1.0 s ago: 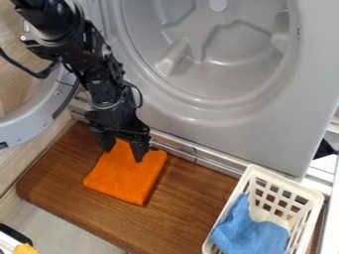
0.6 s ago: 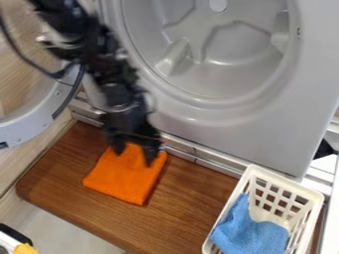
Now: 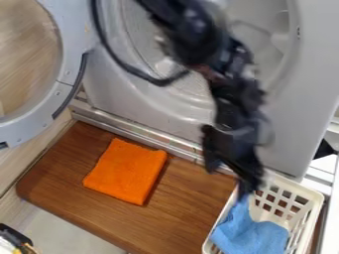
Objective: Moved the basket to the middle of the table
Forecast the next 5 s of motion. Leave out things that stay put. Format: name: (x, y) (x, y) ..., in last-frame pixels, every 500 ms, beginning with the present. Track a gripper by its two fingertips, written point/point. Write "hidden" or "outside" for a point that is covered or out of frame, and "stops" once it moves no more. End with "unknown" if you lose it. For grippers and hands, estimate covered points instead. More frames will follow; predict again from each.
white plastic basket: (266, 221) (266, 221) (266, 221) (266, 221) (266, 221) (266, 221) (272, 223) (275, 224) (262, 215) (219, 202) (178, 193)
blue cloth: (248, 233) (248, 233) (248, 233) (248, 233) (248, 233) (248, 233) (253, 235) (255, 235) (240, 224) (199, 211) (162, 203)
black robot gripper: (210, 172)/(242, 199) (274, 200)/(302, 238) (267, 204)/(294, 243) (247, 207)/(274, 247) (221, 212)/(250, 250) (196, 217)/(227, 252) (203, 225)/(224, 247) (214, 228)/(224, 238) (202, 210)/(212, 220) (162, 198)/(173, 206) (124, 195)/(135, 202)

